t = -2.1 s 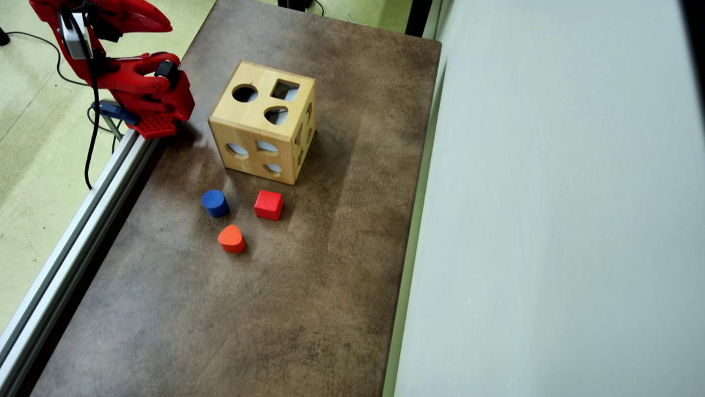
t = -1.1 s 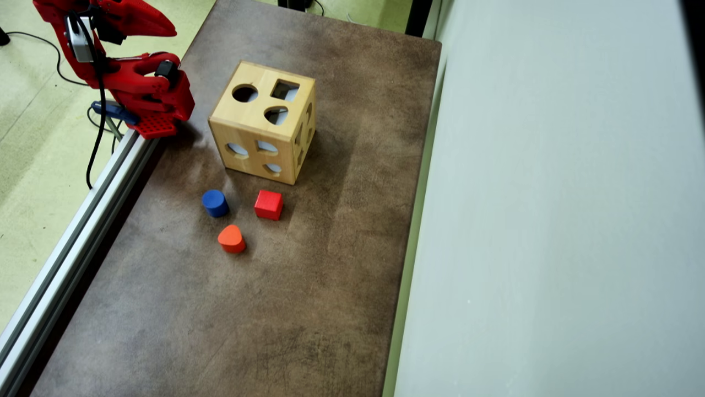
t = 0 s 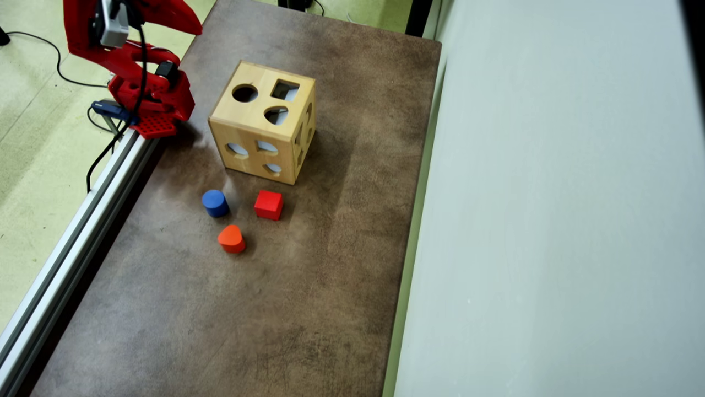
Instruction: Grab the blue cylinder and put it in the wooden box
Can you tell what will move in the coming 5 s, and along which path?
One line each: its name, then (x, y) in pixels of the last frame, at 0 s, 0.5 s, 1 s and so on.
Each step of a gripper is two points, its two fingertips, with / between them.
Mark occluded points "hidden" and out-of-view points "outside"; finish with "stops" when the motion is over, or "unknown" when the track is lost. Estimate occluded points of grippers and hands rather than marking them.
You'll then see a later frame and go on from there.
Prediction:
gripper: (207, 37)/(208, 36) (204, 101)/(205, 101) (177, 143)/(178, 144) (189, 175)/(190, 175) (190, 177)/(191, 177) (192, 181)/(198, 182) (193, 184)/(215, 186) (197, 191)/(219, 194) (199, 196)/(221, 199) (200, 195)/(221, 198) (203, 203)/(221, 205)

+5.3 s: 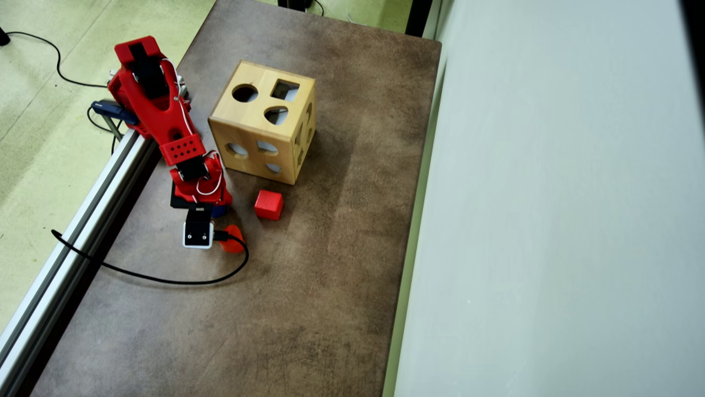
blue cylinder: (215, 204) (215, 204) (219, 202) (217, 154) (219, 124) (232, 97) (246, 77) (244, 77) (244, 81) (244, 85) (244, 88)
gripper: (203, 203)/(221, 205) (203, 203)/(218, 205) (209, 203)/(224, 205) (207, 157)/(222, 159) (202, 131)/(217, 131) (228, 102)/(244, 99) (240, 82)/(255, 78) (231, 81)/(247, 78) (229, 83)/(245, 81) (230, 87)/(246, 85) (231, 88)/(246, 87)

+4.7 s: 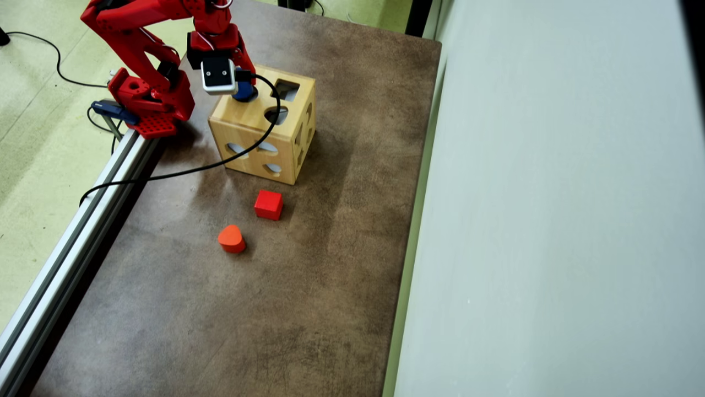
gripper: (230, 87)/(246, 85) (230, 88)/(246, 88) (231, 86)/(247, 85) (231, 86)/(252, 84) (231, 86)/(252, 84) (232, 70)/(252, 64) (201, 38)/(210, 20) (172, 26)/(173, 4) (161, 35)/(161, 14) (166, 40)/(167, 21) (164, 40)/(165, 36)

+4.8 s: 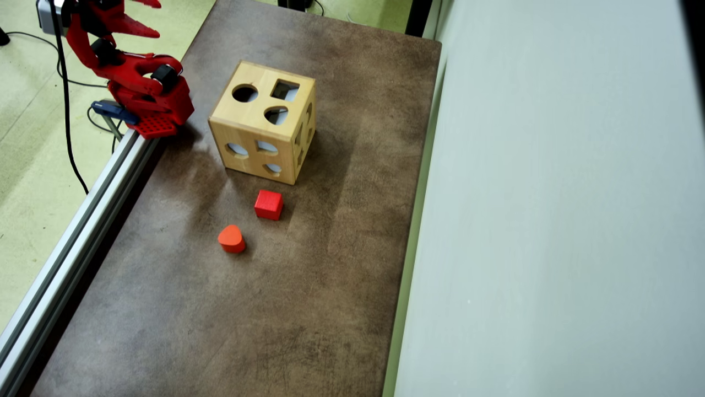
gripper: (166, 40)/(167, 24) (164, 39)/(164, 39) (171, 39)/(171, 38) stops

